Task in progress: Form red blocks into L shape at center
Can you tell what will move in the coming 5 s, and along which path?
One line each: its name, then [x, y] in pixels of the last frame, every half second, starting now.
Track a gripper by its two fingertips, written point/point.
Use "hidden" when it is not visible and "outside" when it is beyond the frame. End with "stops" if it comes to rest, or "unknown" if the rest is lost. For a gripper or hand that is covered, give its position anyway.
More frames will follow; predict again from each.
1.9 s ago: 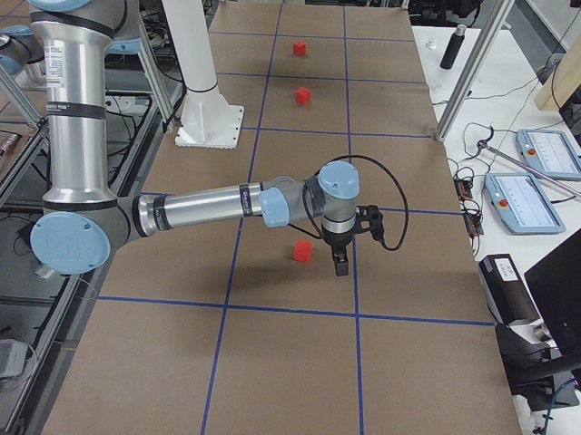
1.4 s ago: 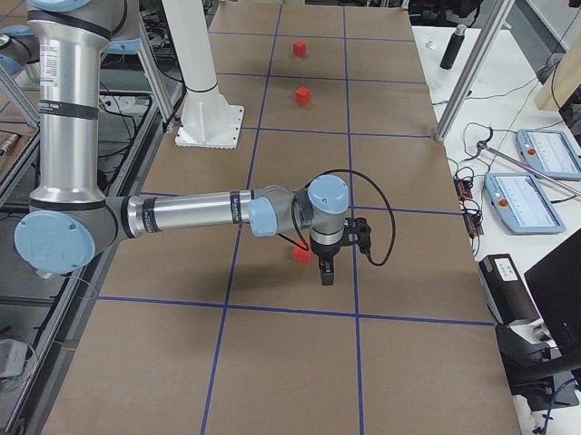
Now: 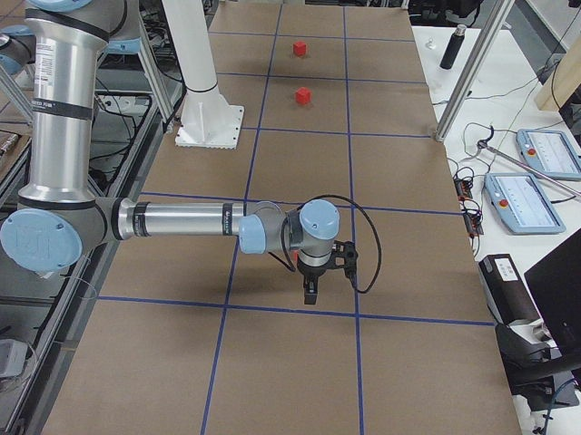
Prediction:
red cube: [302, 251] [302, 251] [302, 251] [302, 251] [303, 249] [304, 246] [305, 222] [306, 170] [306, 130] stops
robot's right gripper: [309, 268]/[309, 298] [309, 258]/[310, 287] [311, 232]/[311, 258] [309, 230]/[306, 253] [305, 234]/[302, 257] [303, 240]/[300, 260] [310, 213]/[308, 225] [314, 151]/[311, 162] [304, 121]/[302, 131] stops

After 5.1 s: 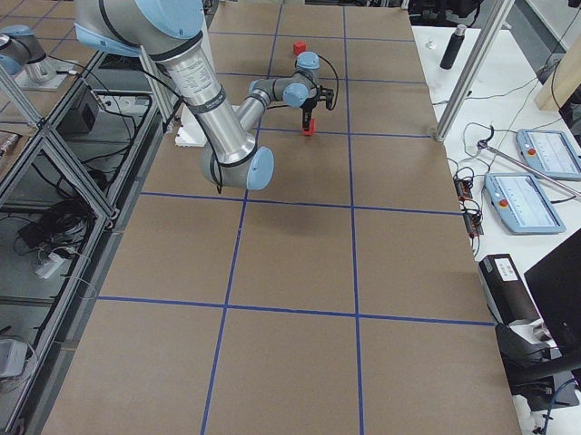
robot's left gripper: outside outside outside [315, 3]/[319, 5] [314, 27]/[319, 33] [302, 59]/[311, 67] [296, 78]/[308, 86] [296, 84]/[308, 92] [296, 86]/[309, 93] [296, 88]/[308, 95] [300, 92]/[307, 97]
robot's right gripper: [307, 121]/[306, 130] [309, 121]/[308, 129] [309, 121]/[308, 129] [310, 116]/[309, 130] [322, 114]/[320, 131] [326, 135]/[324, 153] [326, 140]/[324, 158] stops

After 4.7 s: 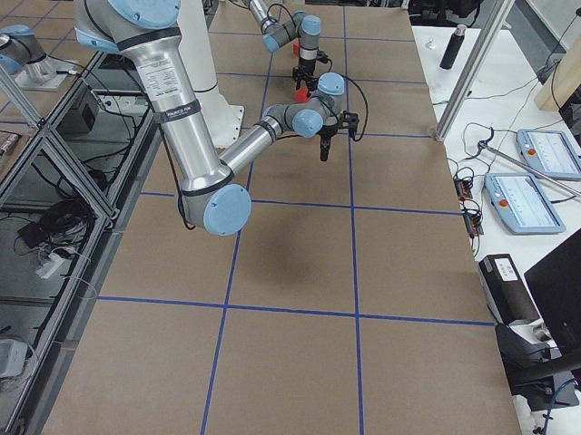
robot's left gripper: [298, 90]/[307, 96] [304, 92]/[310, 97] [315, 95]/[315, 102] [327, 107]/[326, 114] [330, 113]/[329, 121] [328, 118]/[326, 125] [324, 120]/[323, 128] stops

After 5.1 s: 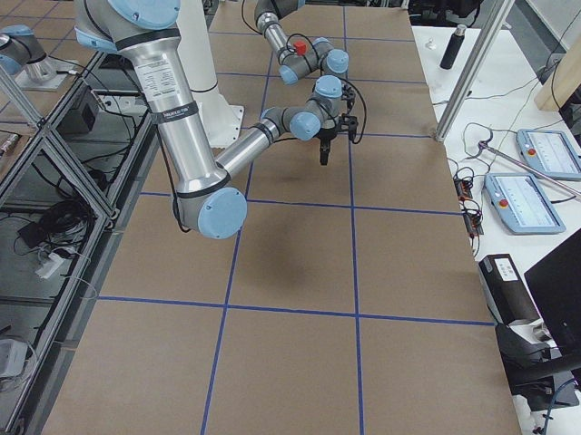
robot's left gripper: [321, 122]/[321, 130] [322, 118]/[321, 131] [326, 107]/[326, 119] [320, 71]/[317, 81] [321, 36]/[311, 45] [312, 32]/[301, 39] [308, 37]/[299, 43] [308, 38]/[299, 44] [306, 42]/[297, 48] stops

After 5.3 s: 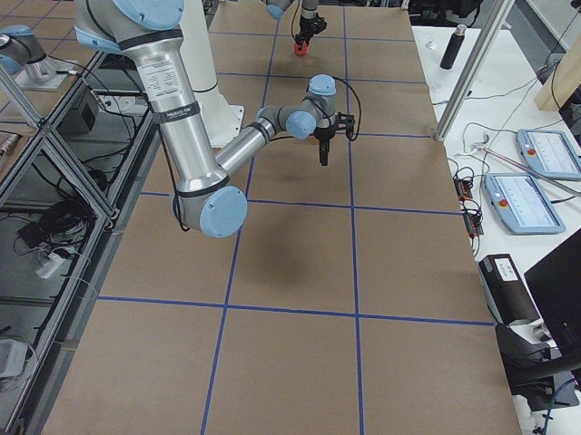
red cube: [300, 48] [305, 49] [310, 63] [316, 78] [324, 92] [330, 96] hidden hidden hidden hidden hidden
robot's left gripper: [305, 45]/[299, 49] [310, 44]/[306, 50] [311, 51]/[315, 57] [313, 72]/[322, 76] [318, 87]/[329, 89] [323, 92]/[334, 92] [326, 94]/[337, 93] [321, 101]/[333, 100] [318, 105]/[330, 104] [315, 111]/[327, 110] [315, 112]/[326, 111]
robot's right gripper: [326, 146]/[324, 164] [326, 145]/[324, 163] [325, 147]/[324, 165] [329, 152]/[327, 171] [333, 161]/[329, 181] [333, 168]/[330, 188] stops

